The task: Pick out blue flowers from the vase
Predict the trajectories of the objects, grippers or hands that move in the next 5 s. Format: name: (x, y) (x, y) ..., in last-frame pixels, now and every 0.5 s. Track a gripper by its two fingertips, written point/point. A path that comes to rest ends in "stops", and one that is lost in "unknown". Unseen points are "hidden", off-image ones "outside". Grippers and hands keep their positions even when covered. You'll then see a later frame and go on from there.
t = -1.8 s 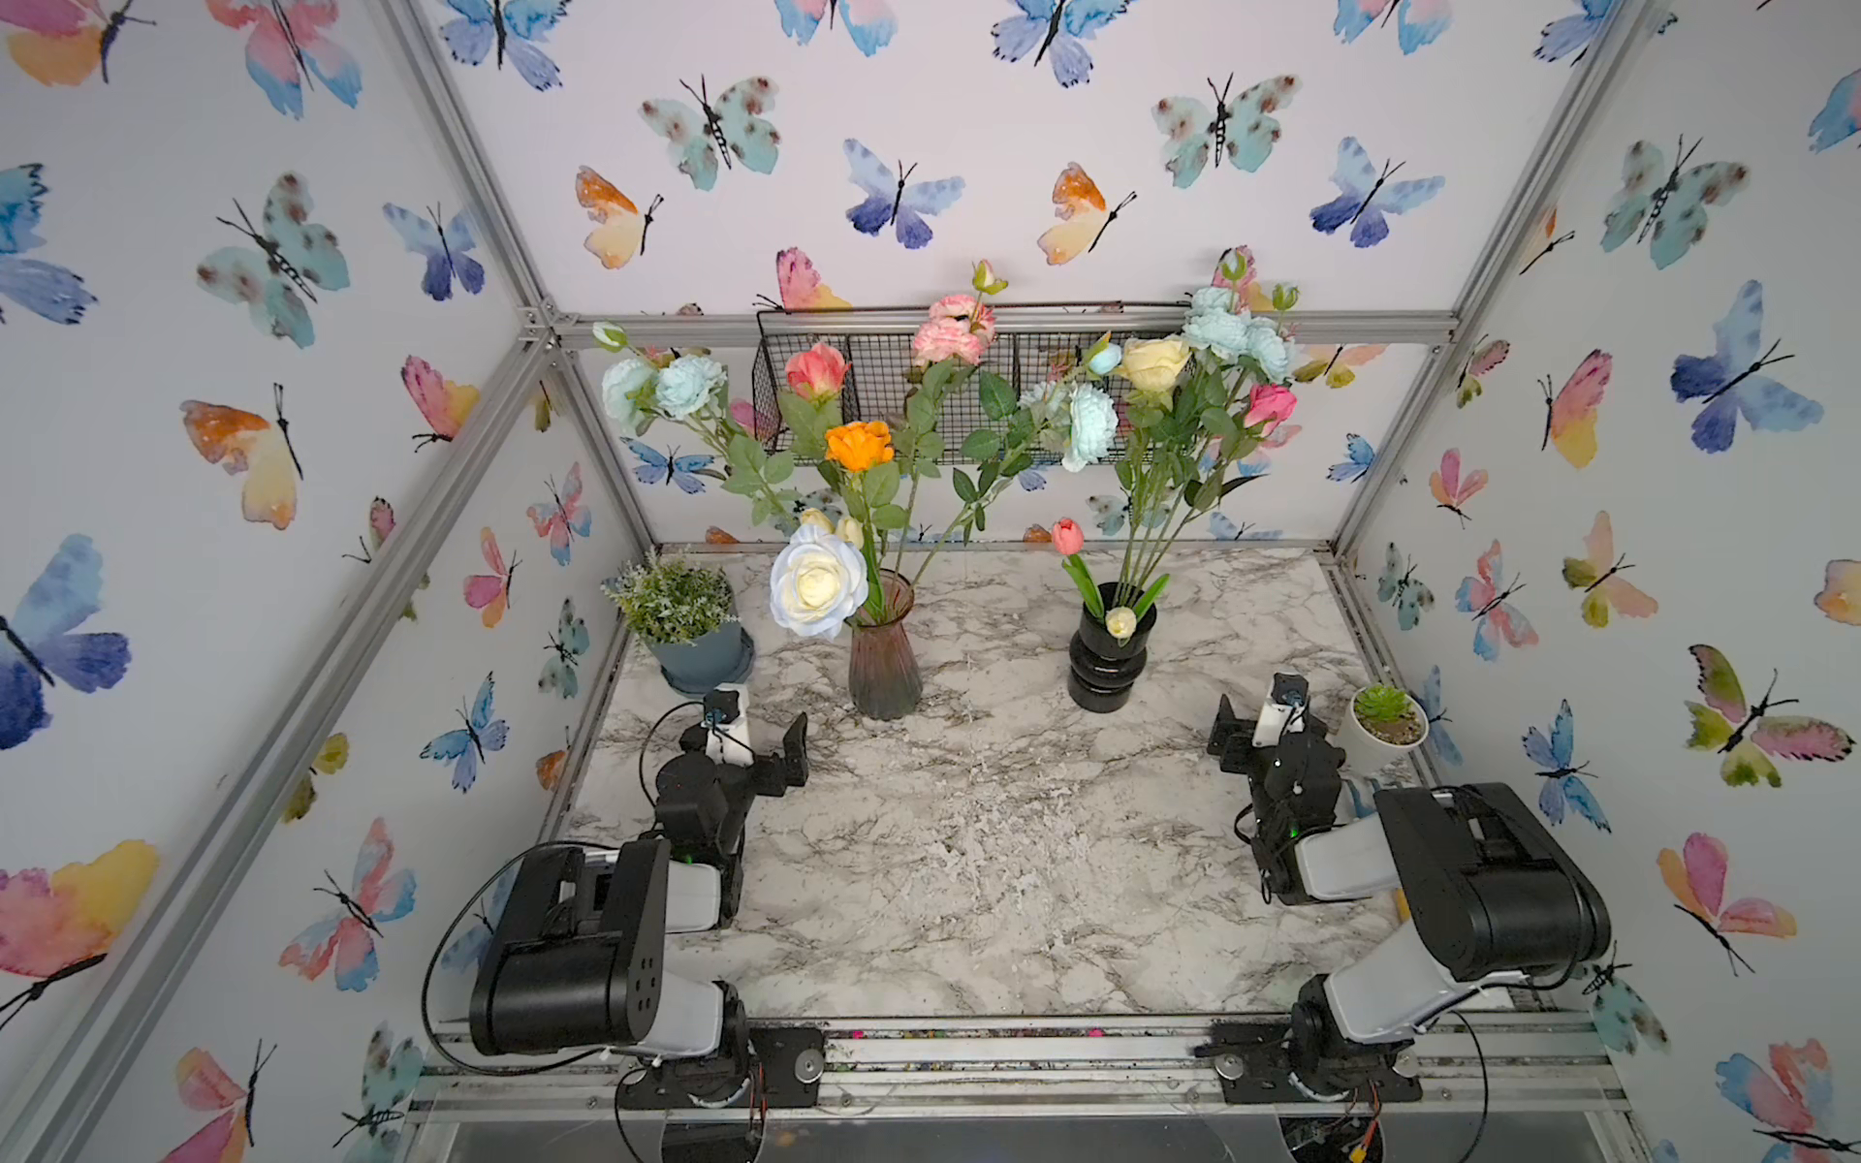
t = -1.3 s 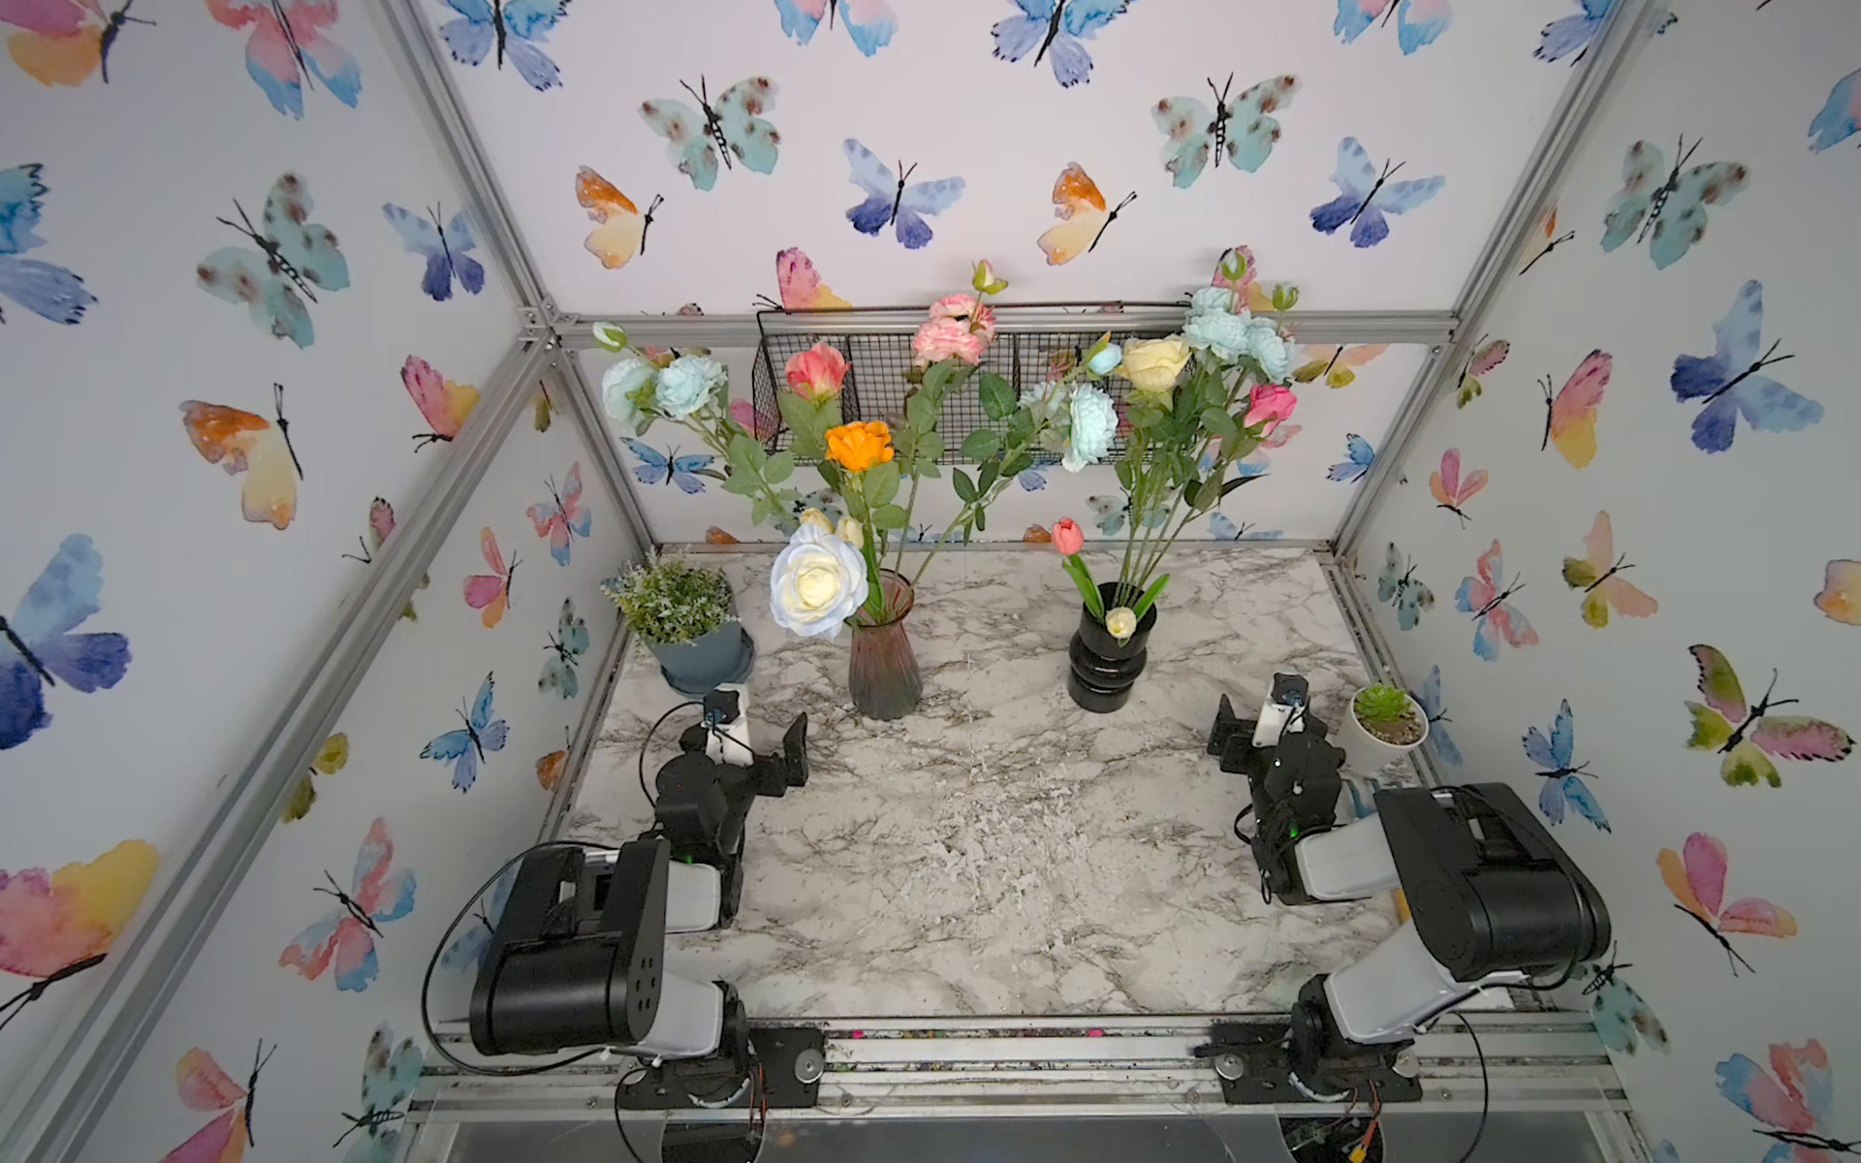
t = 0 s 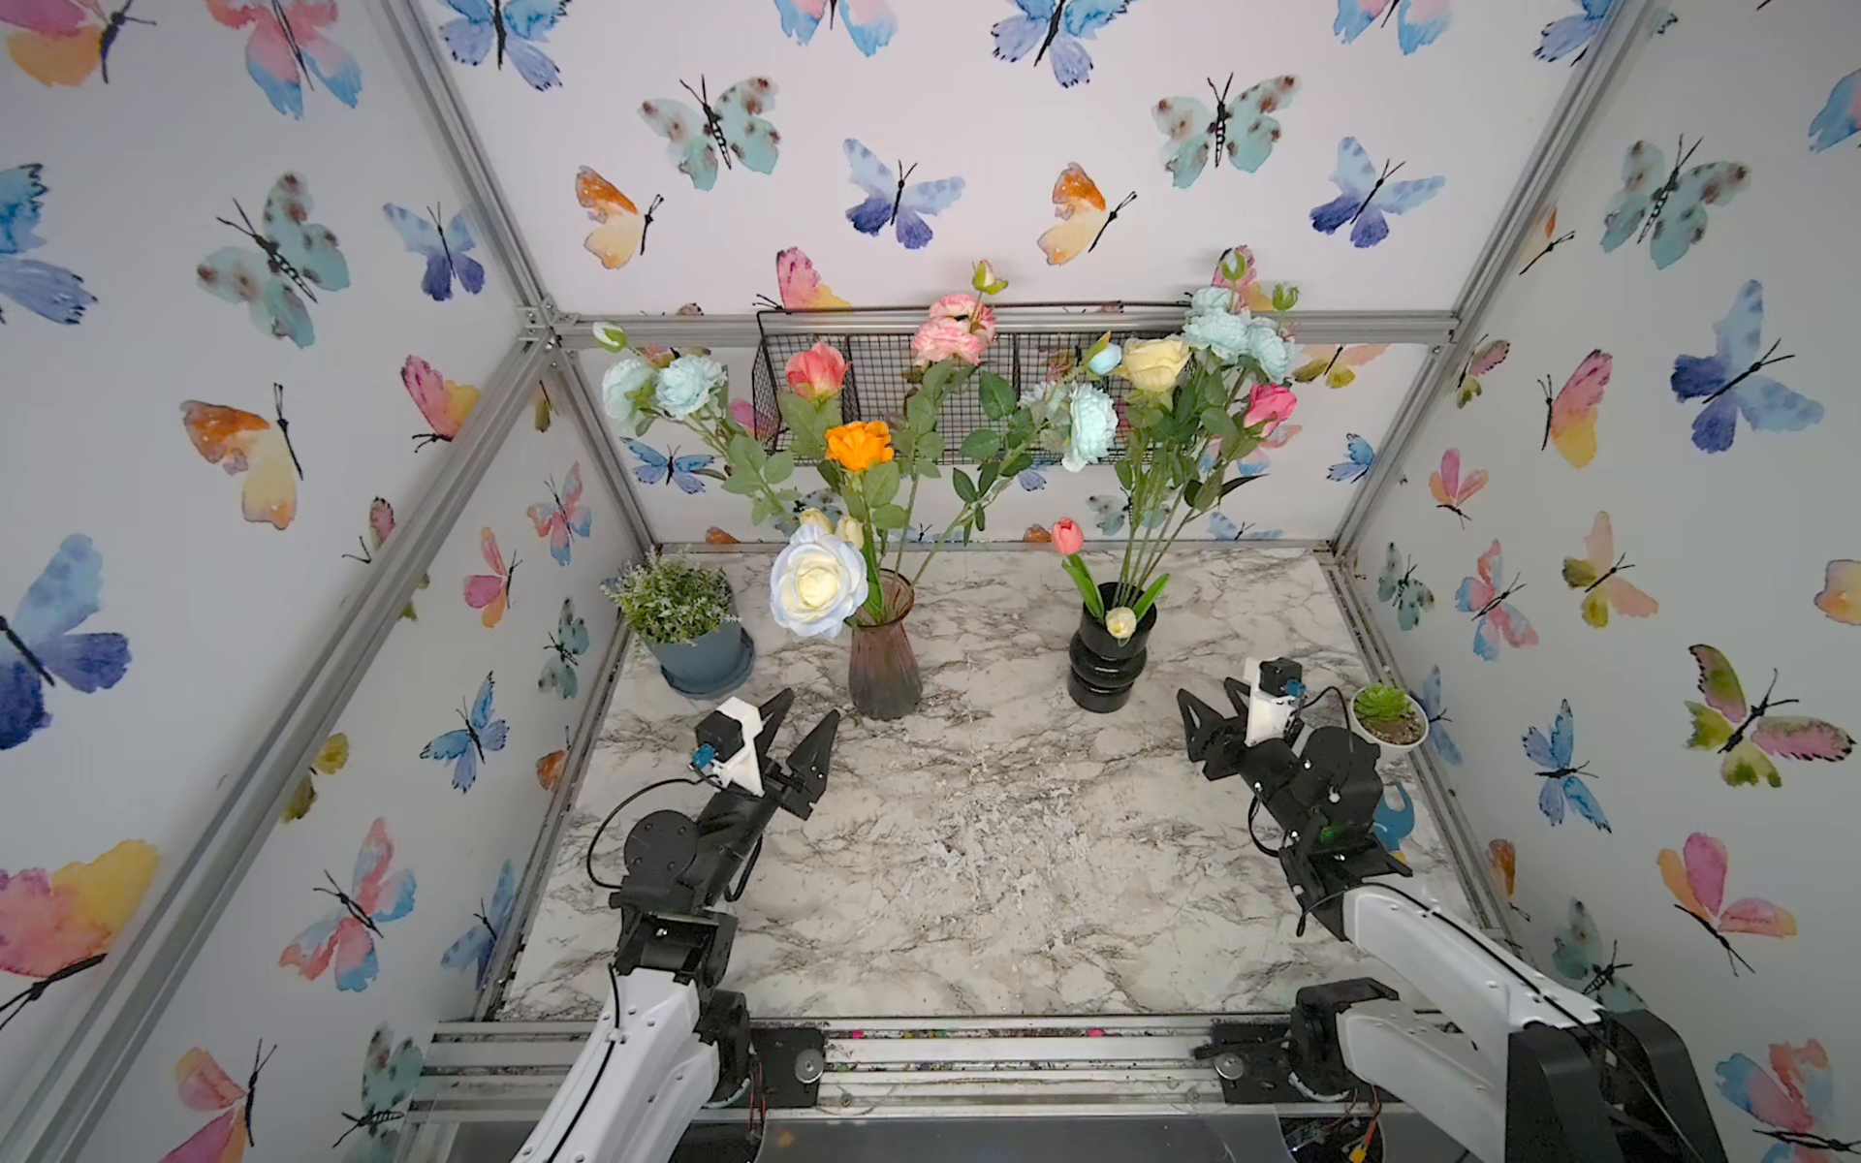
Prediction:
pale blue-white rose: (832, 596) (832, 596) (834, 589) (839, 571) (815, 550) (784, 530) (755, 531) (843, 617) (887, 634) stops
robot's left gripper: (793, 693)/(835, 712) (826, 657)/(863, 678) (835, 594)/(863, 607) (862, 592)/(864, 594) (860, 564)/(863, 565) (839, 517)/(842, 518) (837, 547)/(840, 548) (906, 662)/(907, 664) (932, 692)/(934, 693) stops
robot's right gripper: (1179, 694)/(1222, 684) (1115, 726)/(1149, 704) (1112, 733)/(1143, 713) (1116, 730)/(1147, 711) (1122, 717)/(1154, 698) (1135, 669)/(1169, 648) (1103, 665)/(1132, 633) (983, 727)/(1007, 687) (959, 753)/(981, 714) (944, 764)/(965, 728) (952, 746)/(954, 742)

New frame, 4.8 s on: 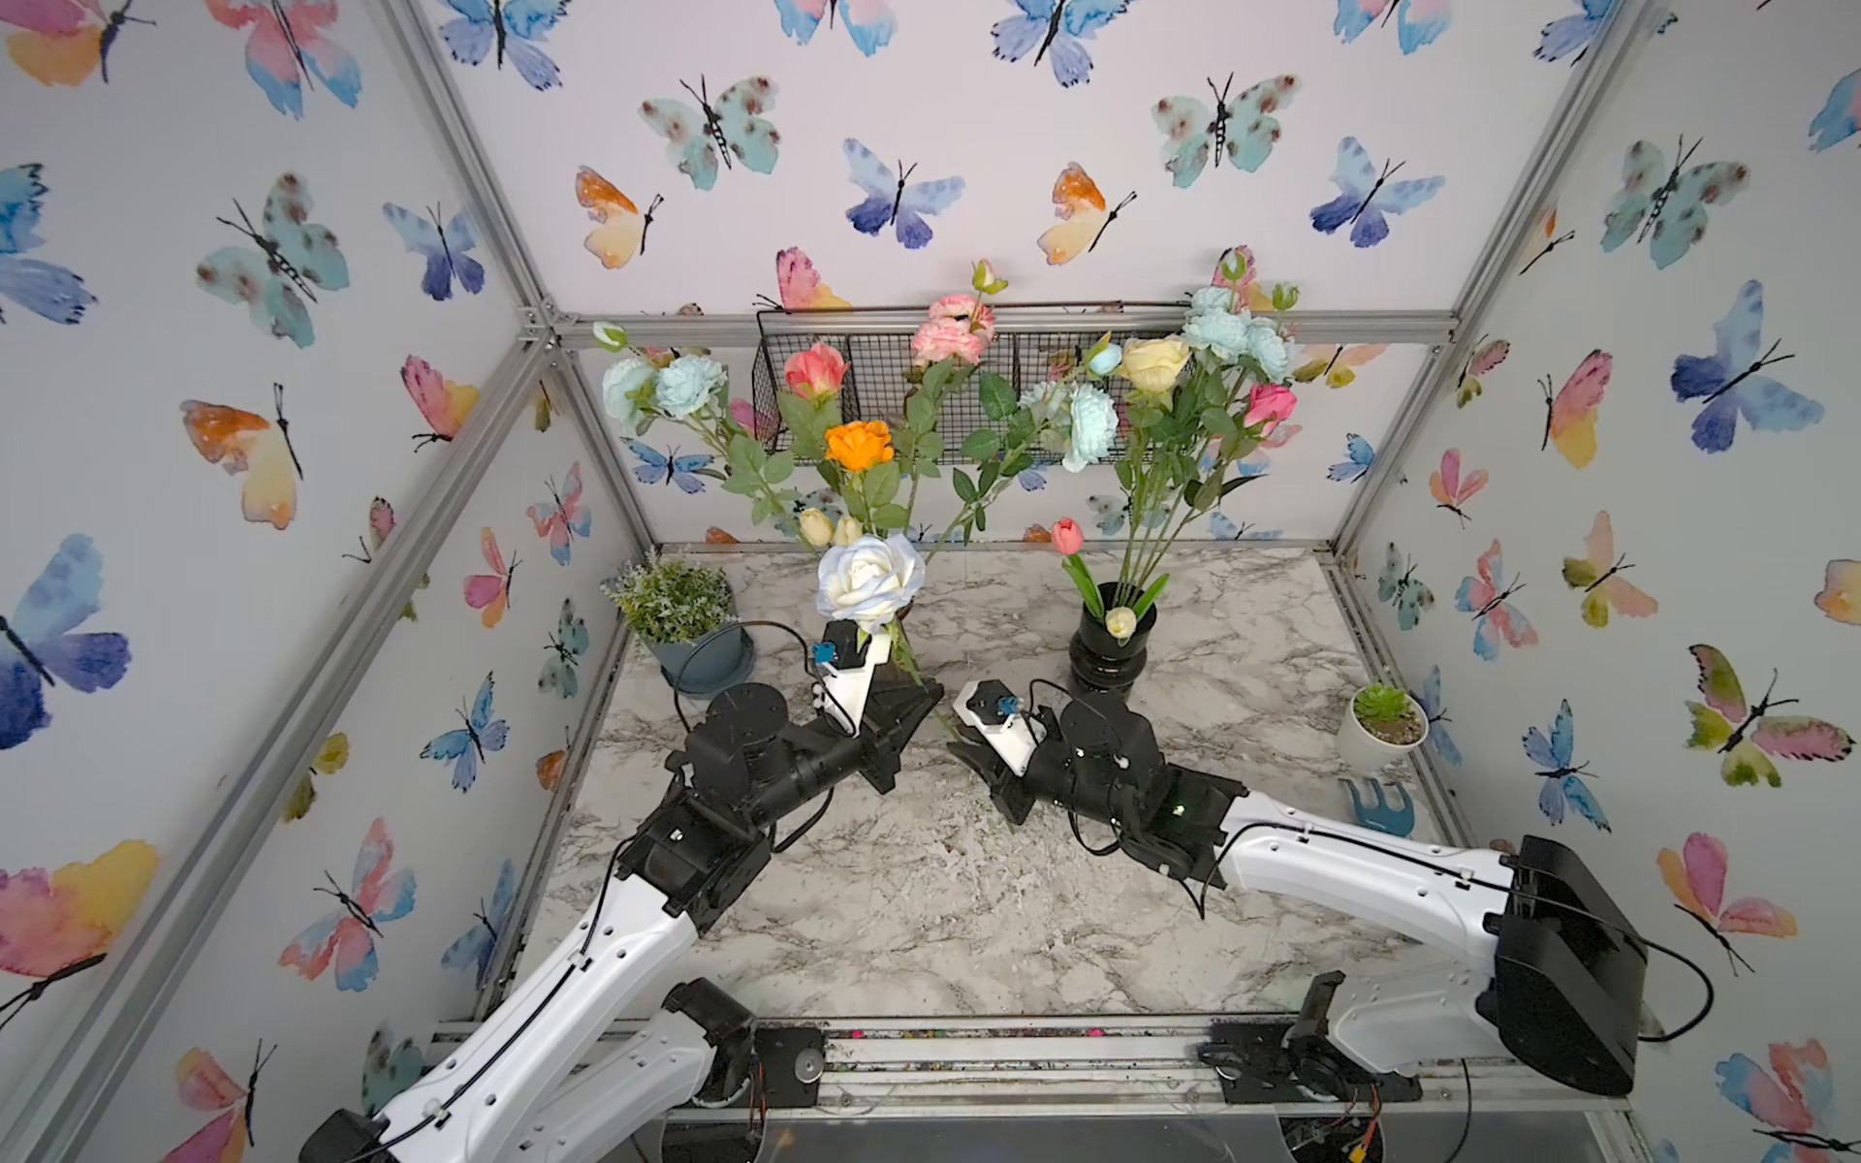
pale blue-white rose: (893, 631) (904, 622) (916, 602) (957, 695) (1006, 727) (971, 690) (945, 666) (921, 670) stops
robot's left gripper: (938, 687)/(940, 689) (916, 671)/(952, 699) (874, 664)/(920, 694) (843, 657)/(893, 679) (796, 657)/(872, 671) (791, 664)/(866, 666) (786, 671)/(858, 671) (783, 677)/(853, 675) (790, 679)/(858, 678) (855, 637)/(923, 654) (879, 555)/(946, 574)
robot's right gripper: (949, 746)/(958, 731) (958, 746)/(960, 743) (989, 748)/(992, 745) (1031, 817)/(1034, 815) (1061, 836)/(1063, 835) (996, 764)/(999, 763) (970, 740)/(972, 740) (952, 725)/(958, 724) (950, 729)/(957, 727) (1002, 781)/(1014, 774) (1050, 812)/(1060, 806)

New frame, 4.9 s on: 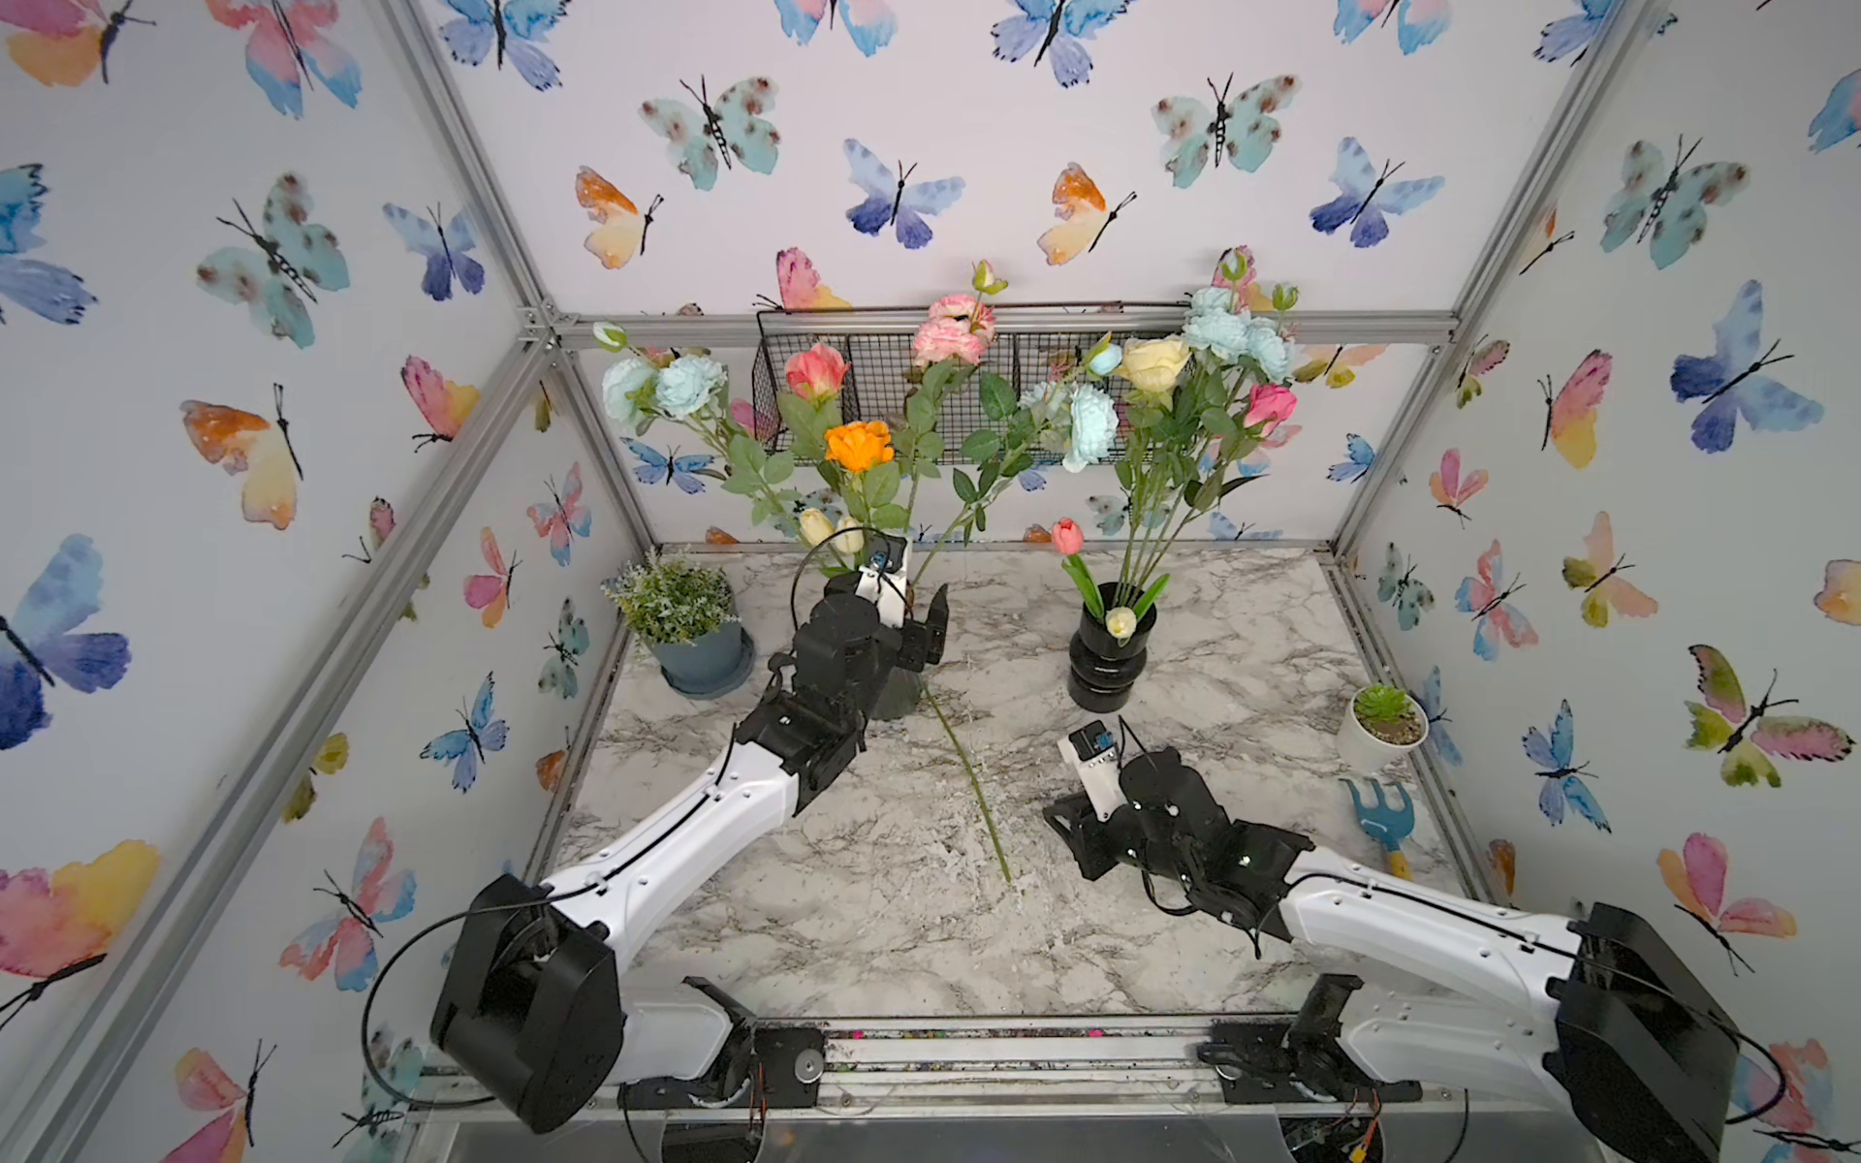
light blue peony stem: (1012, 465) (1012, 465) (1012, 465) (1012, 465) (1010, 465) (1006, 460) (980, 419) (922, 349) (858, 360) (871, 437) (892, 516)
robot's left gripper: (873, 571)/(941, 589) (904, 547)/(950, 563) (917, 554)/(933, 560) (902, 545)/(959, 571) (925, 535)/(956, 551) (931, 544)/(934, 546) (920, 520)/(923, 521) (903, 474)/(907, 475) (875, 466)/(879, 468) (928, 621)/(930, 622) (934, 672)/(936, 673)
robot's right gripper: (1045, 814)/(1055, 807) (1057, 817)/(1067, 811) (1059, 819)/(1068, 813) (1056, 816)/(1065, 811) (1054, 815)/(1063, 810) (1052, 815)/(1060, 810) (1048, 812)/(1056, 807) (1029, 754)/(1037, 747) (1027, 729)/(1035, 721) (1021, 772)/(1032, 756) (965, 788)/(975, 771)

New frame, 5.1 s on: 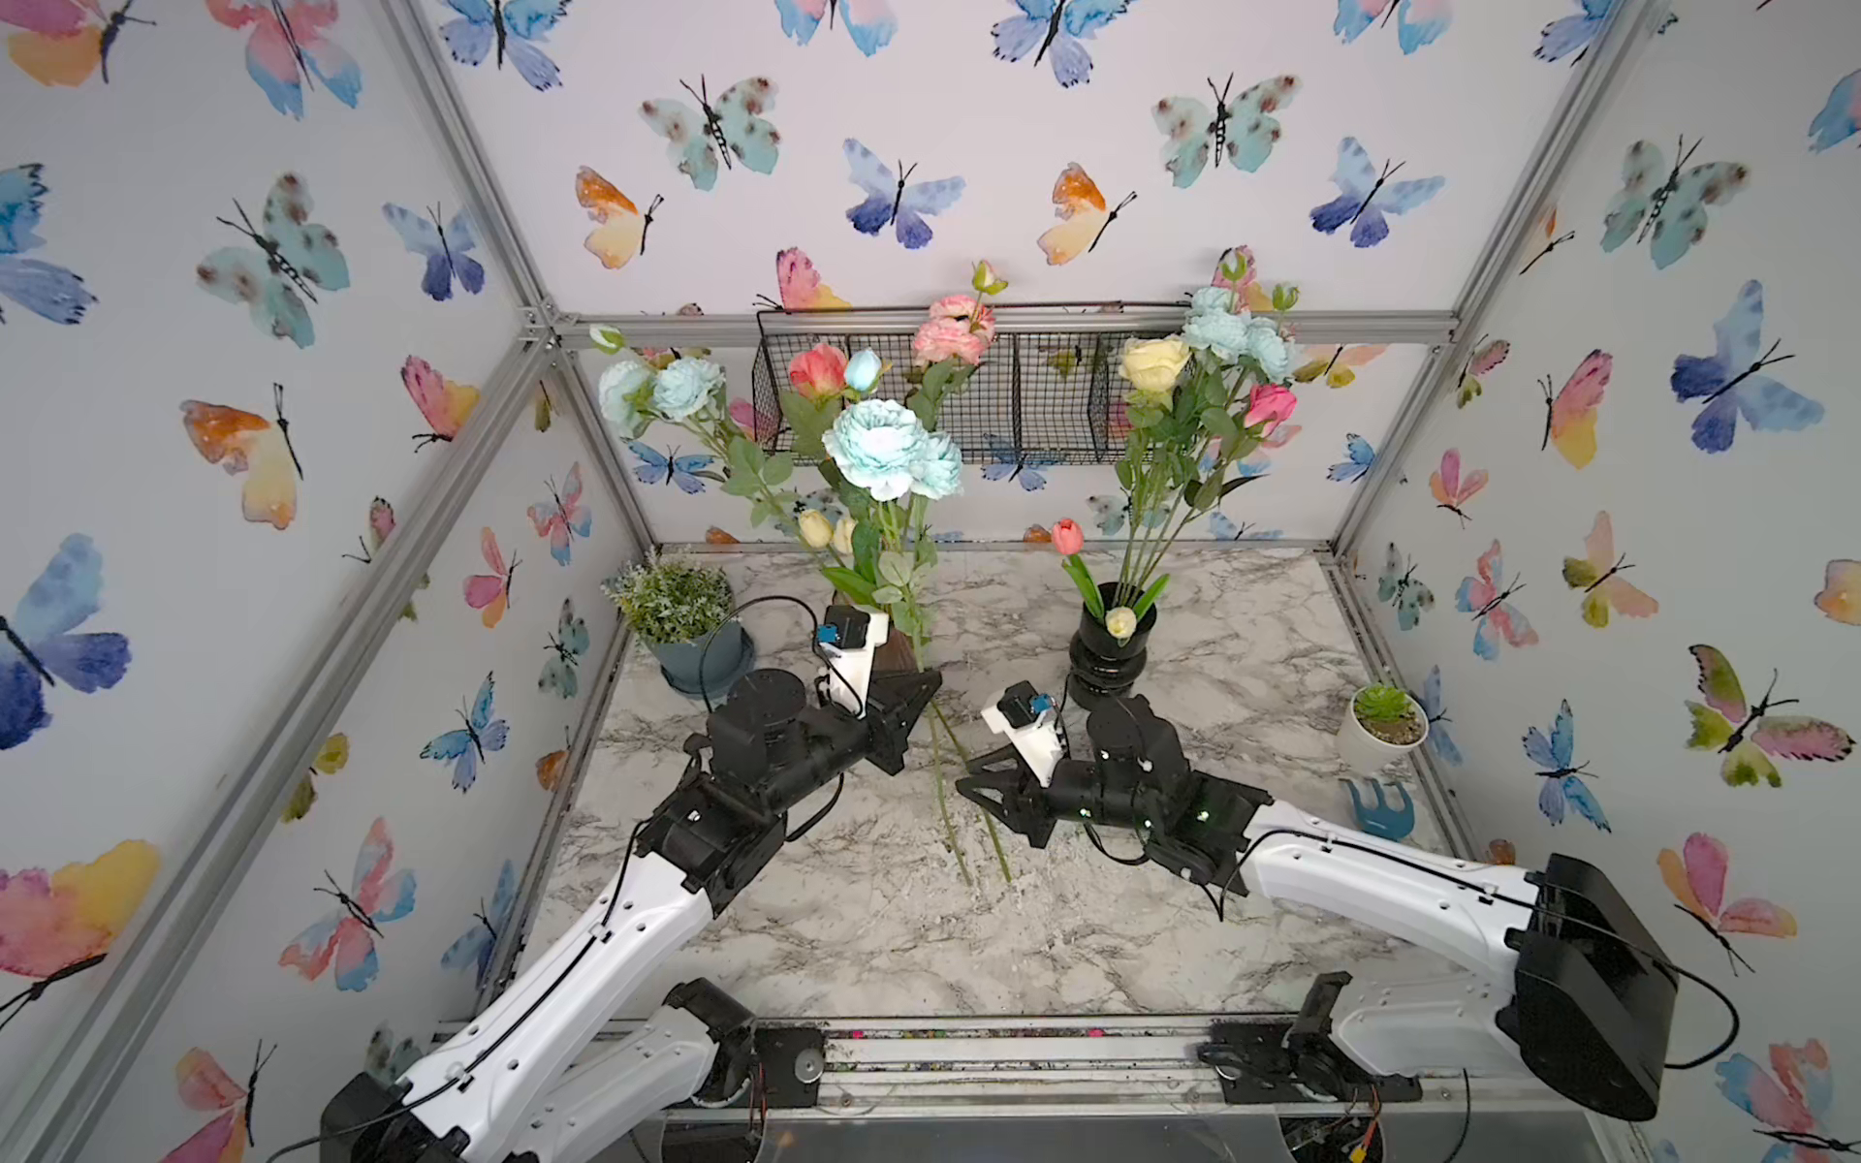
light blue peony stem: (896, 532) (889, 535) (884, 532) (920, 566) (963, 622) (987, 644) (990, 637) (962, 643) stops
robot's left gripper: (935, 675)/(937, 677) (937, 681)/(940, 682) (932, 677)/(944, 683) (903, 667)/(945, 689) (862, 674)/(909, 692) (845, 675)/(890, 687) (809, 687)/(850, 691) (792, 680)/(834, 681) (773, 672)/(811, 667) (782, 639)/(816, 635) (787, 589)/(814, 586)
robot's right gripper: (957, 786)/(966, 770) (932, 763)/(937, 754) (932, 761)/(934, 758) (957, 762)/(959, 760) (1036, 828)/(1038, 827) (1047, 831)/(1049, 830) (1040, 794)/(1043, 793) (996, 748)/(999, 747) (974, 748)/(978, 746) (985, 752)/(999, 746) (1000, 746)/(1013, 739)

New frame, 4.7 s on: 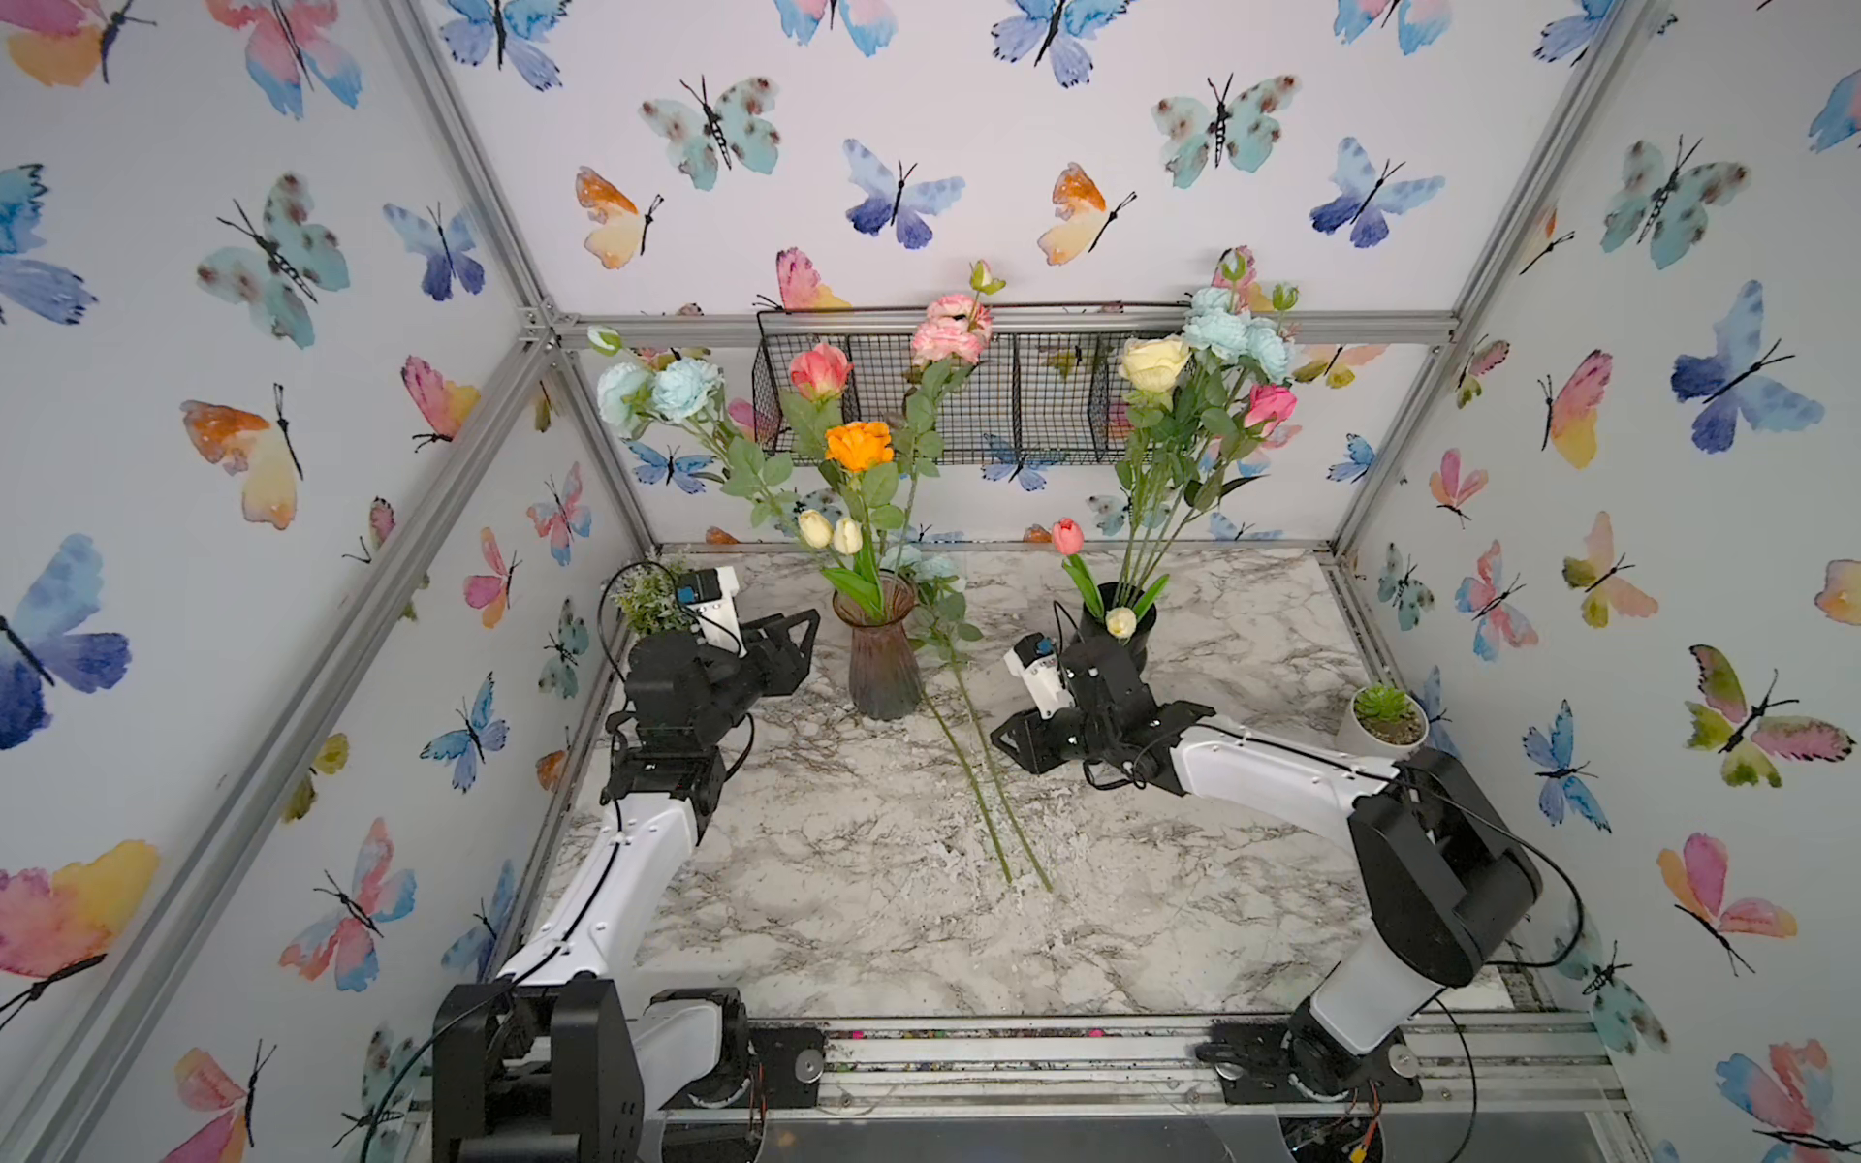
light blue peony stem: (727, 451) (727, 451) (727, 451) (727, 451) (727, 449) (722, 438) (692, 415) (633, 382) (602, 370) (801, 473) (851, 508)
robot's left gripper: (784, 617)/(814, 613) (788, 574)/(813, 571) (795, 561)/(813, 560) (809, 560)/(822, 560) (814, 555)/(823, 555) (819, 554)/(821, 554) (808, 537)/(810, 537) (783, 505)/(785, 505) (801, 507)/(803, 508) (922, 629)/(924, 630) (941, 657)/(944, 658)
robot's right gripper: (992, 739)/(1007, 733) (1000, 749)/(1013, 742) (1000, 748)/(1012, 741) (999, 750)/(1011, 743) (998, 752)/(1010, 745) (997, 751)/(1008, 744) (996, 748)/(1008, 741) (998, 710)/(1010, 702) (998, 702)/(1011, 689) (992, 716)/(1005, 698) (973, 715)/(986, 698)

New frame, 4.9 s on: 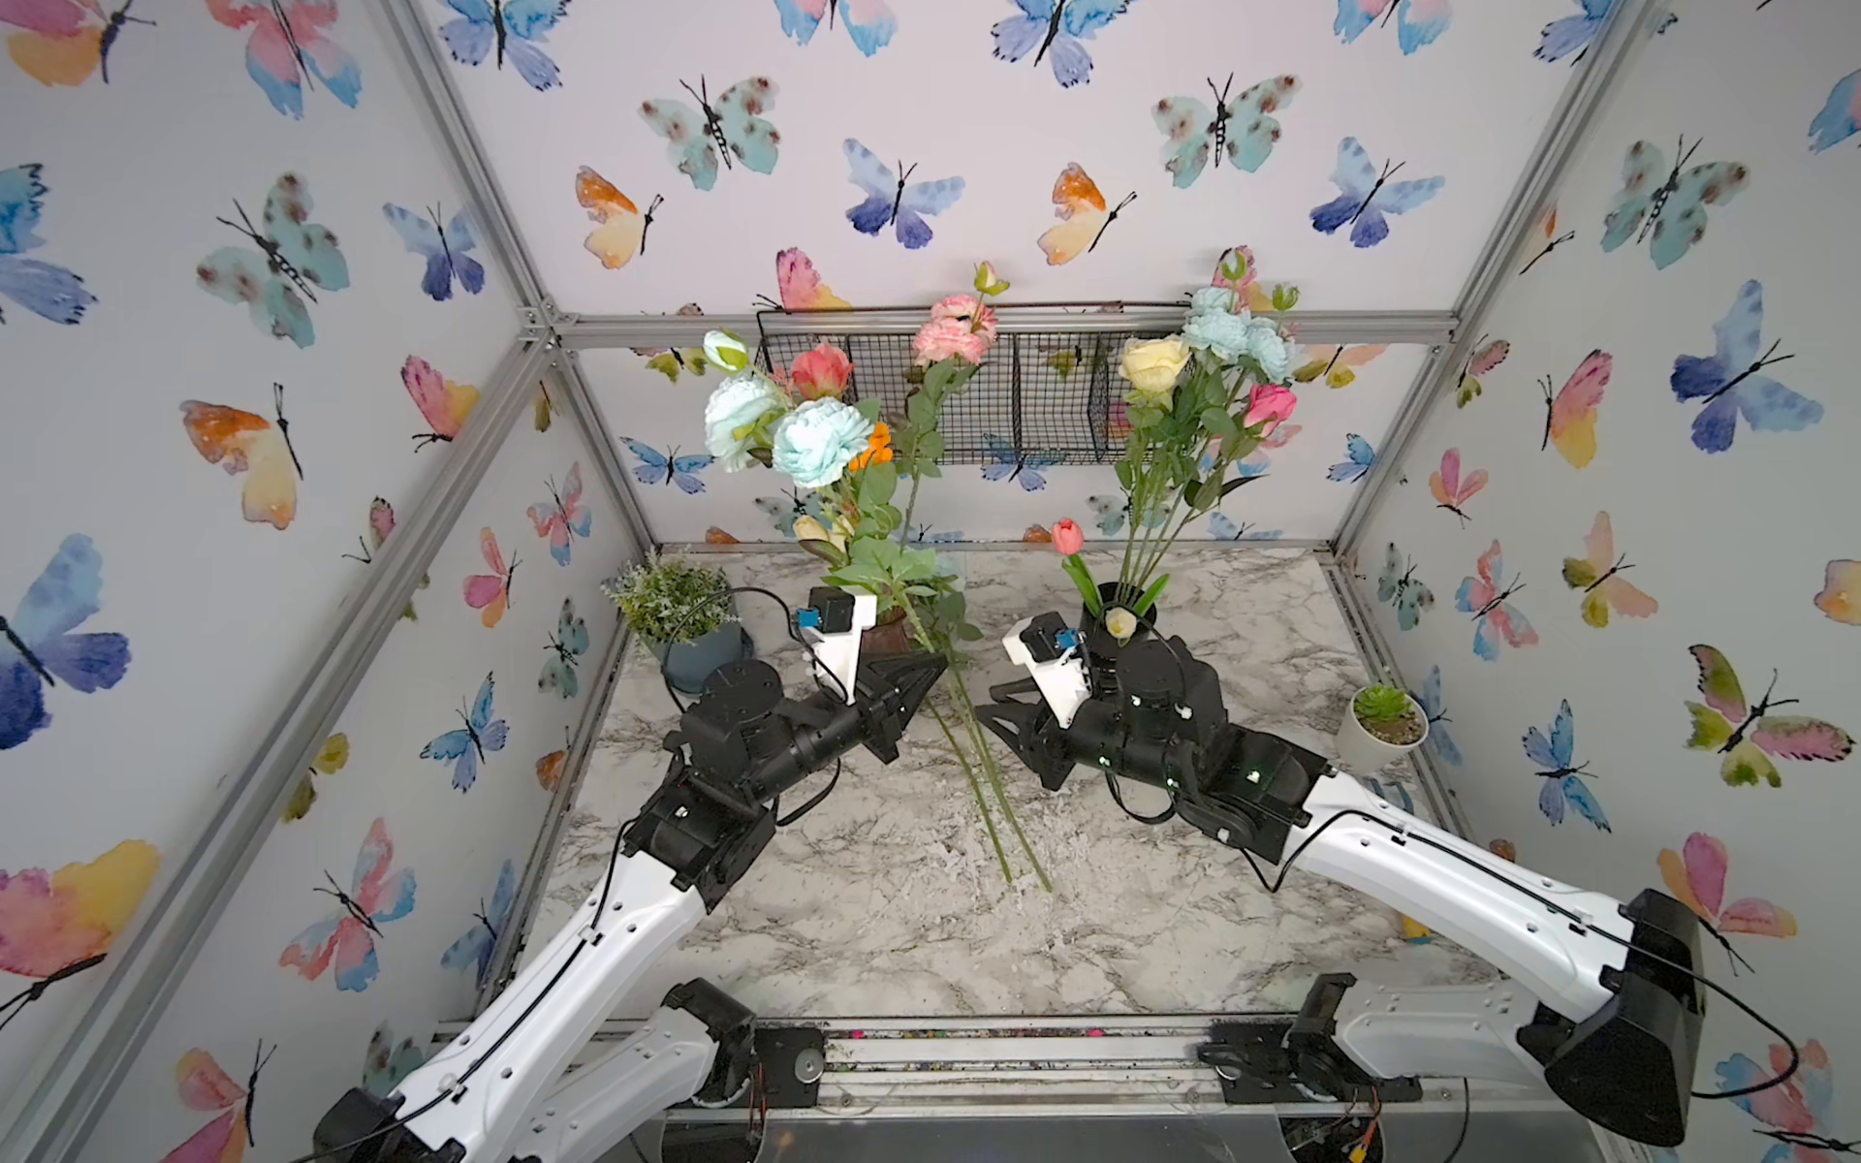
light blue peony stem: (849, 509) (862, 506) (875, 503) (888, 500) (925, 506) (979, 563) (997, 632) (972, 643) (952, 634) stops
robot's left gripper: (940, 657)/(942, 658) (948, 660)/(950, 661) (946, 658)/(949, 660) (937, 656)/(955, 666) (920, 648)/(950, 663) (890, 654)/(923, 667) (869, 660)/(902, 670) (868, 666)/(900, 676) stops
robot's right gripper: (976, 713)/(989, 696) (962, 726)/(976, 710) (958, 726)/(960, 724) (963, 729)/(965, 727) (986, 724)/(988, 722) (1047, 790)/(1050, 789) (1055, 821)/(1057, 820) (1025, 768)/(1027, 768) (993, 739)/(995, 738) (983, 755)/(996, 749) (995, 752)/(1012, 744)

